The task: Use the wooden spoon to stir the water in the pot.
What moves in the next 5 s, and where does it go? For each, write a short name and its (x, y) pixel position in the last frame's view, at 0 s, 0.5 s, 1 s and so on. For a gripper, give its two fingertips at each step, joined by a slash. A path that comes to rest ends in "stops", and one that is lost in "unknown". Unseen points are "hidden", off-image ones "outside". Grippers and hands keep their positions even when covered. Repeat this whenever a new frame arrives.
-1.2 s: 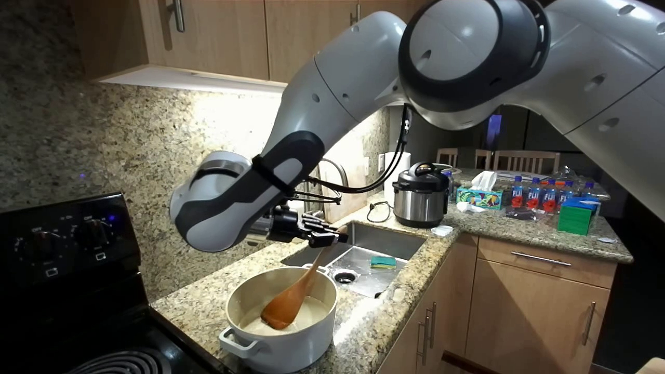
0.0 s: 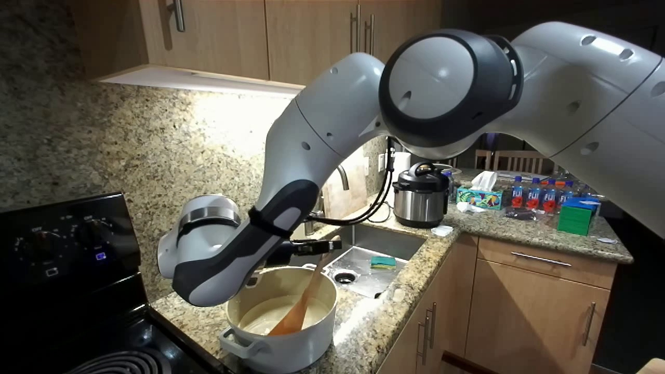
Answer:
wooden spoon: (297, 308) (294, 304) (292, 300) (289, 297) (295, 302) (295, 306) (294, 309) stops
gripper: (336, 243)/(341, 243) (335, 247)/(338, 250) (337, 242)/(340, 246) (344, 234)/(347, 238) (350, 237)/(354, 240) (352, 250)/(356, 252) (352, 256)/(356, 258) (350, 259)/(357, 263) (336, 261)/(351, 267) (351, 255)/(368, 263) (388, 255)/(403, 266)

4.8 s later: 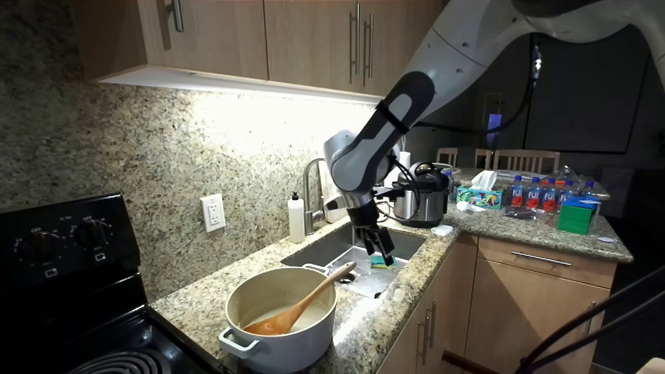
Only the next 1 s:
gripper: (372, 254)/(389, 264) (402, 255)/(412, 265) (374, 239)/(372, 240)

